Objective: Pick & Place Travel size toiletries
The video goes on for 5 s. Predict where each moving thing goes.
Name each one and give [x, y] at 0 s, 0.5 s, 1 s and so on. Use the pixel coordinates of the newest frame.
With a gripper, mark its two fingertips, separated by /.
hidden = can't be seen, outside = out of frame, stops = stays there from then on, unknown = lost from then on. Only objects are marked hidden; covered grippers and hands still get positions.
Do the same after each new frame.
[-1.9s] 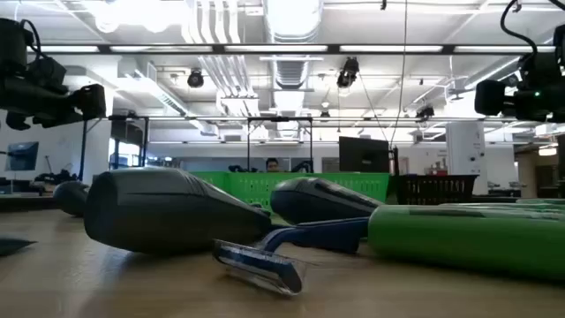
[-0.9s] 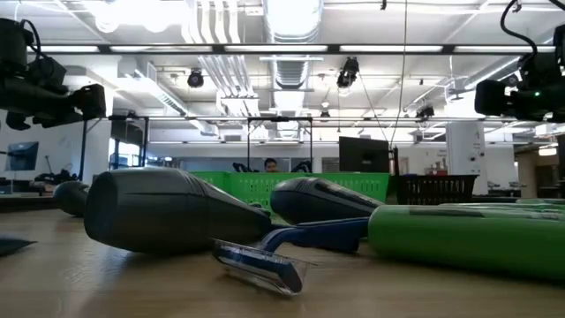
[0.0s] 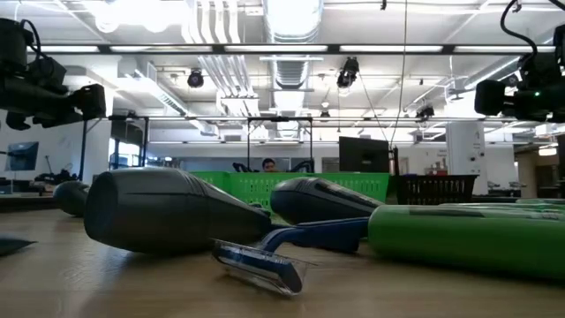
robot's right gripper: [475, 110]/[501, 114] [473, 110]/[503, 114] [450, 97]/[462, 117] [447, 82]/[446, 109] [455, 37]/[446, 63] [416, 36]/[407, 61] [442, 32]/[434, 75] [422, 11]/[420, 60] [515, 79]/[528, 129] outside/[551, 156] outside

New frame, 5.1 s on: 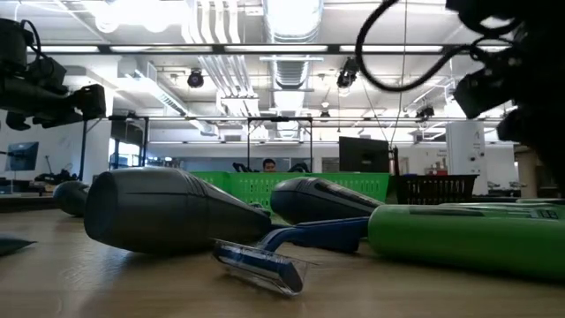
small green bottle: [546, 208] [546, 208] [541, 206] [489, 181] [425, 150] hidden hidden hidden hidden hidden hidden
robot's left gripper: [82, 122]/[103, 119] [82, 122]/[103, 119] [82, 122]/[103, 119] [82, 122]/[103, 119] [82, 122]/[103, 119] [82, 122]/[103, 119] [115, 86]/[123, 67] [138, 82]/[143, 65] [173, 74]/[172, 45] [96, 112]/[77, 99] [89, 154]/[44, 155]
robot's right gripper: outside outside/[550, 218] outside/[553, 231] [431, 120]/[447, 130] [402, 158]/[420, 163] [381, 164]/[409, 170] [368, 133]/[400, 141] [368, 136]/[397, 143] [367, 136]/[392, 142] stops

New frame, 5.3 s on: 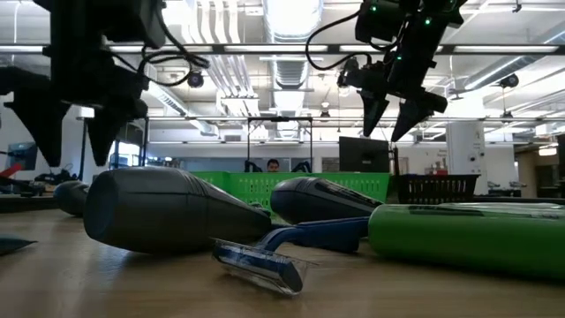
dark gray bottle: [79, 199] [79, 199] [78, 199] [99, 165] [121, 128] [177, 146] hidden hidden hidden hidden hidden
robot's left gripper: [98, 162]/[54, 162] [99, 182]/[51, 181] [88, 200]/[39, 202] [88, 200]/[54, 201] [117, 131]/[103, 126] [192, 146]/[212, 130] [194, 176]/[223, 161] [206, 125]/[239, 98] [159, 139]/[193, 115] [165, 159]/[212, 154] [183, 184]/[234, 183]
robot's right gripper: [366, 137]/[391, 142] [367, 137]/[390, 141] [367, 137]/[389, 141] [366, 137]/[390, 141] [368, 137]/[389, 141] [366, 136]/[391, 141] [367, 137]/[390, 140] [368, 137]/[388, 138] [367, 138]/[385, 140] [368, 138]/[385, 140] [381, 144]/[396, 144]

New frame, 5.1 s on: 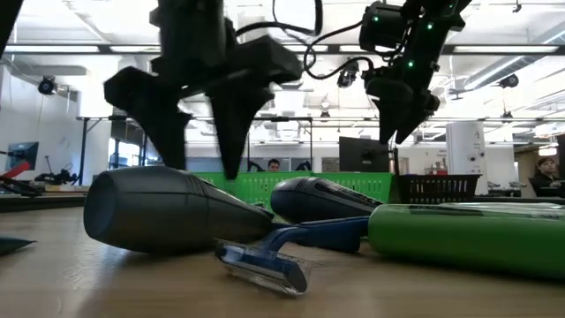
dark gray bottle: hidden hidden [152, 160] [203, 124] [206, 158] hidden hidden hidden hidden hidden hidden
dark gray bottle: [173, 211] [173, 211] [173, 211] [173, 211] [173, 211] [173, 211] [173, 211] [175, 211] [161, 211] [118, 212] [74, 214]
robot's left gripper: [174, 182]/[224, 181] [134, 216]/[180, 222] [156, 196]/[188, 196] [204, 143]/[229, 138] [199, 167]/[227, 160] [220, 122]/[257, 101] [196, 131]/[273, 96] [140, 207]/[218, 216] [156, 211]/[192, 218] [175, 66]/[190, 63] [149, 97]/[201, 66]
robot's right gripper: [382, 145]/[397, 144] [381, 148]/[396, 147] [376, 146]/[390, 145] [374, 145]/[389, 145] [373, 145]/[389, 145] [383, 142]/[395, 142] [398, 136]/[409, 138] [408, 128]/[417, 131] stops

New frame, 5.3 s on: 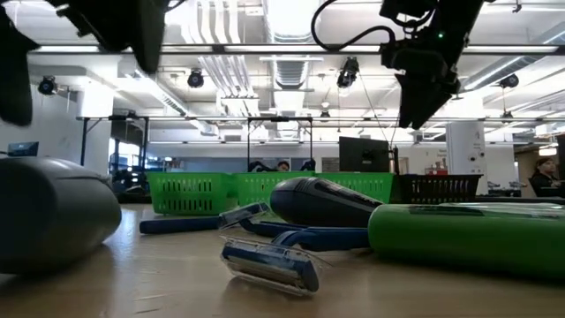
dark gray bottle: [49, 215] [70, 215] [93, 213] [155, 158] [203, 116] [203, 121] [222, 120] [214, 139] [205, 158] [200, 170] [200, 170]
robot's left gripper: [23, 120]/[155, 77] outside/[140, 207] [50, 254]/[129, 247] [123, 113]/[166, 104] [178, 124]/[190, 123] [207, 127]/[188, 133] [214, 131]/[235, 122] [185, 167]/[212, 159] [197, 136]/[225, 122] [224, 106]/[199, 100] [193, 102]/[172, 96]
robot's right gripper: [402, 128]/[413, 130] [399, 128]/[414, 130] [400, 129]/[413, 131] [409, 140]/[422, 140] [408, 140]/[420, 140] [406, 142]/[419, 141] [404, 142]/[421, 144] [402, 141]/[422, 144] [402, 141]/[422, 145] [392, 130]/[410, 146] [385, 105]/[383, 133]

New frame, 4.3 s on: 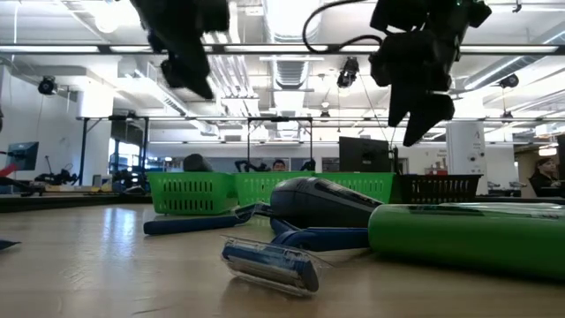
dark gray bottle: [200, 170] [200, 170] [200, 170] [200, 170] [200, 170] [200, 170] [200, 170] [200, 170] [200, 170] [200, 170] [250, 169]
dark gray labeled bottle: [328, 202] [328, 202] [328, 202] [298, 158] [260, 103] [222, 48] [210, 25] [207, 20] [194, 72] [184, 139] [217, 148]
green plastic basket: [192, 193] [192, 193] [192, 193] [192, 193] [192, 193] [192, 193] [192, 193] [192, 193] [192, 193] [192, 193] [221, 193]
green plastic basket: [274, 193] [274, 193] [274, 193] [274, 193] [274, 193] [274, 193] [274, 193] [274, 193] [274, 193] [274, 193] [302, 193]
green plastic basket: [354, 193] [354, 193] [354, 193] [354, 193] [354, 193] [354, 193] [354, 193] [354, 193] [354, 193] [354, 193] [380, 193]
black plastic basket: [438, 194] [438, 194] [438, 194] [438, 194] [438, 194] [438, 194] [438, 194] [438, 194] [438, 194] [438, 194] [463, 194]
robot's left gripper: [208, 99]/[205, 76] [201, 127]/[178, 121] [189, 84]/[173, 77] [178, 100]/[159, 96] [179, 110]/[156, 97] [171, 34]/[127, 42] [208, 12]/[178, 32] [214, 23]/[193, 39] [215, 76]/[203, 90] [169, 146]/[186, 144] [207, 156]/[231, 150]
robot's right gripper: [391, 128]/[405, 147] [414, 103]/[415, 130] [366, 185]/[369, 193] [330, 252]/[350, 239] [297, 208]/[311, 206] [206, 45]/[229, 80] [191, 17]/[211, 48] [191, 17]/[211, 49] [245, 59]/[277, 85] [285, 62]/[318, 80] [305, 58]/[330, 73]

